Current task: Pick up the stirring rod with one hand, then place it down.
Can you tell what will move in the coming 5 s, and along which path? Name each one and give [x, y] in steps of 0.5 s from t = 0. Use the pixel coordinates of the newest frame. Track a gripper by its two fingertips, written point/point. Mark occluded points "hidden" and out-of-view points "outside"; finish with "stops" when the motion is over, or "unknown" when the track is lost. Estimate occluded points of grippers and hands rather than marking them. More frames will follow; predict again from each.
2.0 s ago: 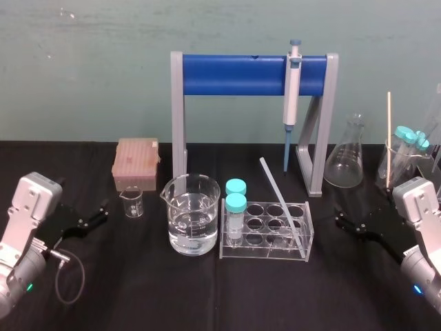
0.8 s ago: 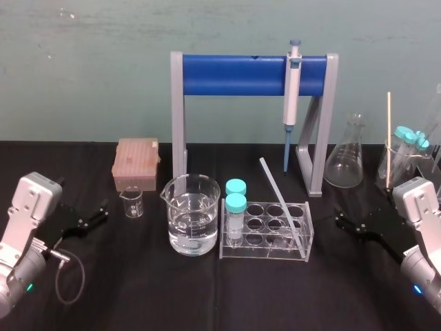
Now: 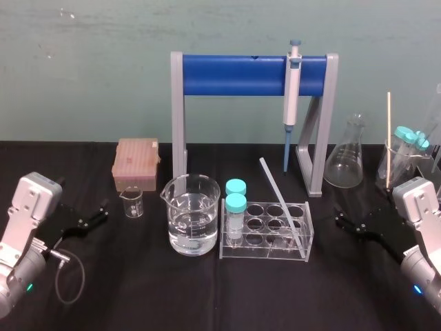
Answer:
translucent white stirring rod: [283, 208] [283, 208] [283, 208] [283, 208] [283, 208] [283, 208] [283, 208] [284, 208] [284, 208] [283, 200] [278, 164]
robot's right gripper: [335, 207]/[372, 187] [335, 207]/[372, 188] [340, 192]/[379, 173] [296, 176]/[330, 154] [263, 176]/[291, 154] [247, 191]/[273, 171] [248, 191]/[273, 170] [252, 186]/[268, 173] [260, 182]/[264, 178] [261, 181]/[264, 179] [259, 139]/[262, 137]

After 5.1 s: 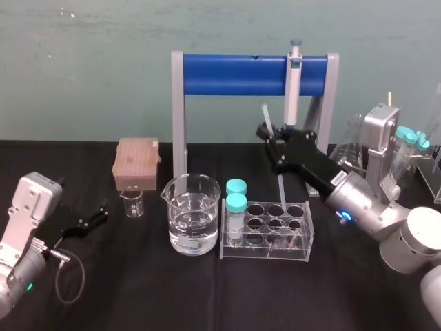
translucent white stirring rod: [276, 157] [285, 142] [292, 150] stops
robot's right gripper: [258, 130]/[261, 127] [270, 115]/[274, 112] [279, 124]/[282, 121] stops

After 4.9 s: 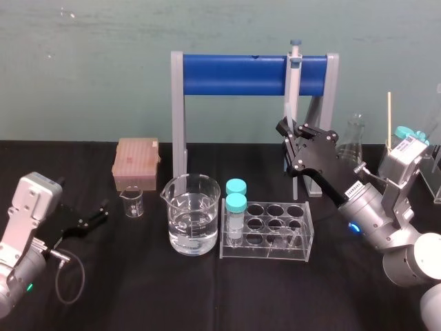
translucent white stirring rod: [292, 152] [295, 156] [288, 170] [289, 176] [289, 182] [288, 193] [287, 199] [286, 201] [284, 208] stops
robot's right gripper: [278, 124]/[281, 121] [280, 128]/[283, 125] [272, 143]/[275, 141] [272, 150]/[275, 147] [273, 155]/[276, 153] [272, 166]/[275, 163] [269, 173]/[272, 171] [269, 173]/[272, 170] [261, 176]/[276, 163] [257, 176]/[285, 154] [311, 146]/[346, 134]

